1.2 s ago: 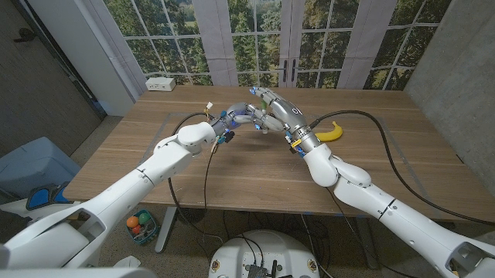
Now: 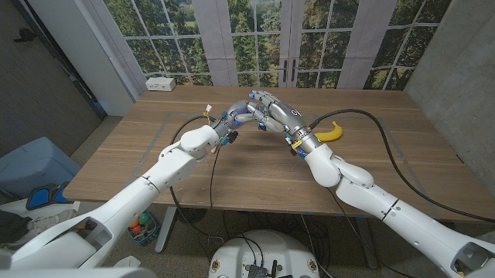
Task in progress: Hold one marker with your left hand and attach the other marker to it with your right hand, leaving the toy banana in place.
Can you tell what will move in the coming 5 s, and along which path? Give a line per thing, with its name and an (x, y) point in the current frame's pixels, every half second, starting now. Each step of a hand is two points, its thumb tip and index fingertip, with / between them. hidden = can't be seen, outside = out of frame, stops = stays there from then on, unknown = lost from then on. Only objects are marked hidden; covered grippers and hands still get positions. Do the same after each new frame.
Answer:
green-capped marker: (264, 114) (262, 113) (261, 113) (259, 113) (257, 115) (256, 118) (250, 120) (246, 124) (243, 128) (244, 132) (244, 136)
left robot hand: (260, 118)/(266, 110) (259, 117)/(264, 109) (258, 116)/(263, 108) (257, 115)/(262, 107) (256, 117)/(260, 110) (255, 119)/(258, 113) (250, 123)/(253, 117) (245, 126)/(250, 120) (241, 130)/(247, 124) (241, 134)/(247, 128) (242, 137)/(249, 130)
right robot hand: (248, 107)/(251, 95) (247, 107)/(249, 97) (247, 107)/(250, 98) (249, 113)/(254, 98) (257, 109)/(267, 84) (265, 104)/(274, 80) (275, 100)/(279, 83) (283, 101)/(285, 87) (291, 103)/(292, 90) (294, 107)/(295, 92) (294, 107)/(296, 91)

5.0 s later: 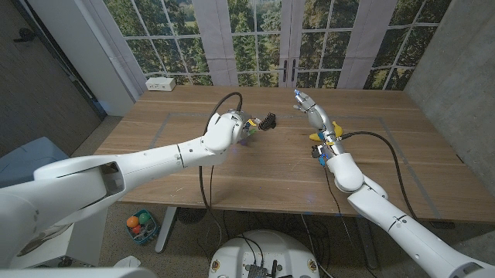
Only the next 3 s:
left robot hand: (242, 137)/(249, 130) (248, 132)/(251, 121) (251, 126)/(251, 112) (253, 118)/(250, 103) (255, 109)/(251, 96) (253, 105)/(251, 93) (248, 105)/(248, 89)
right robot hand: (294, 107)/(296, 91) (294, 107)/(296, 91) (294, 107)/(295, 93) (295, 107)/(297, 93) (300, 106)/(303, 93) (306, 106)/(311, 94) (311, 107)/(316, 95)

